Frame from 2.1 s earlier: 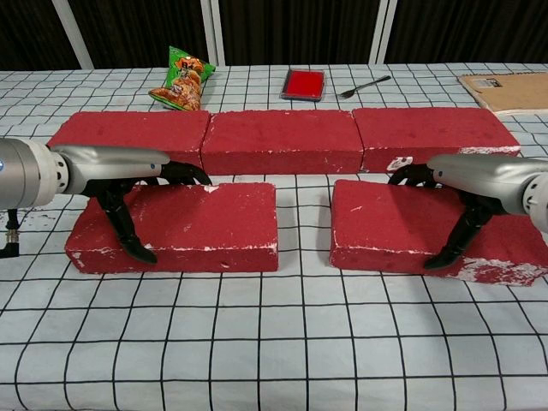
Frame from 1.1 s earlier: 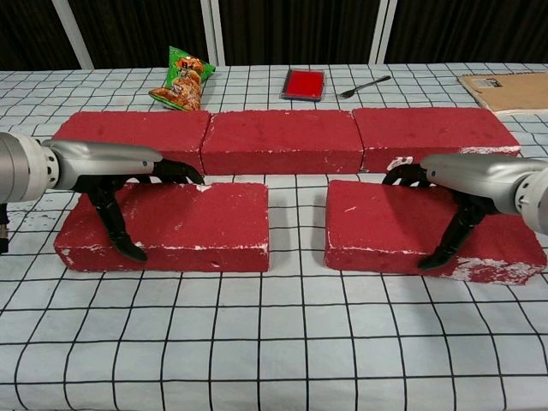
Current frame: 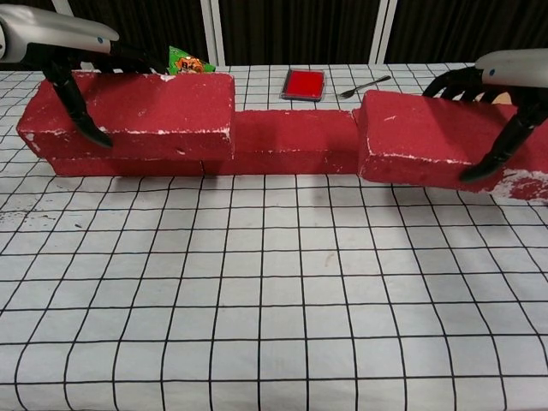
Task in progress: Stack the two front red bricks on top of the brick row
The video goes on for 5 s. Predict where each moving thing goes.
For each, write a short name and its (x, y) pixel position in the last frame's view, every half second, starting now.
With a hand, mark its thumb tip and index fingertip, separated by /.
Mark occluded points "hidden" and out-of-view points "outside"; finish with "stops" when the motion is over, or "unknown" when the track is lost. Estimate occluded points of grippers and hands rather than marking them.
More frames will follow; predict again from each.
red brick: (129, 116) (142, 96) (167, 99) (191, 106) (201, 109) (200, 110) (196, 108) (196, 110) (198, 112) stops
red brick with white scuffs: (467, 146) (457, 105) (441, 98) (411, 99) (386, 108) (380, 107) (375, 110) stops
left robot hand: (111, 145)/(168, 74) (126, 120)/(176, 61) (153, 120)/(195, 66) (176, 125)/(216, 72) (185, 128)/(227, 74) (184, 129)/(226, 77) (180, 127)/(221, 74) (181, 129)/(222, 77) (183, 131)/(223, 80) stops
right robot hand: (462, 178)/(424, 96) (453, 132)/(418, 62) (432, 119)/(400, 62) (404, 118)/(373, 64) (379, 128)/(349, 74) (374, 127)/(344, 72) (368, 131)/(339, 76) stops

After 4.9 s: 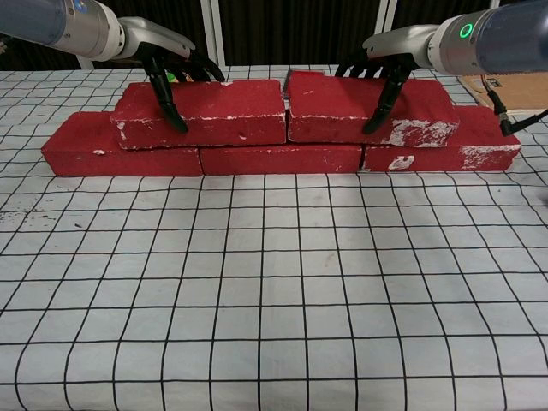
left robot hand: (186, 131)/(223, 81) (186, 133)/(224, 83) (188, 133)/(226, 84) (189, 134)/(226, 84) (189, 134)/(227, 85) (188, 134)/(227, 85) (187, 134)/(226, 84) (184, 134)/(226, 84) (181, 133)/(224, 85) (179, 134)/(222, 85) (173, 133)/(217, 83)

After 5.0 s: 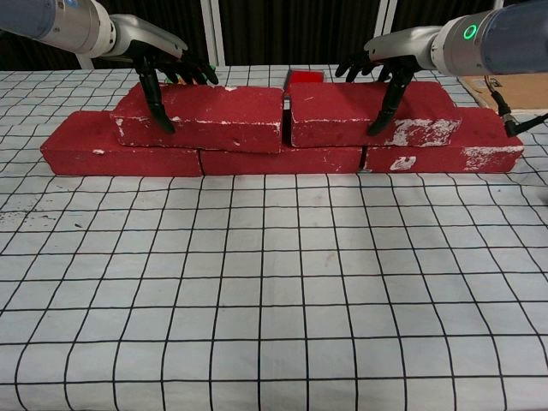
red brick: (199, 117) (199, 117) (198, 117) (198, 117) (198, 117) (198, 117) (198, 117) (198, 117) (201, 117) (212, 117) (212, 117)
left robot hand: (173, 133)/(217, 83) (168, 132)/(212, 83) (164, 130)/(208, 80) (159, 124)/(204, 73) (149, 104)/(193, 51) (105, 96)/(150, 35) (38, 123)/(95, 68) (32, 159)/(89, 104) (63, 176)/(120, 118) (70, 178)/(128, 121) (56, 170)/(119, 116)
right robot hand: (368, 134)/(337, 75) (369, 132)/(337, 74) (371, 131)/(338, 72) (372, 130)/(340, 71) (368, 124)/(345, 68) (389, 86)/(371, 26) (462, 45)/(456, 1) (493, 39)/(489, 1) (504, 37)/(502, 1) (509, 37)/(507, 1) (509, 43)/(507, 2)

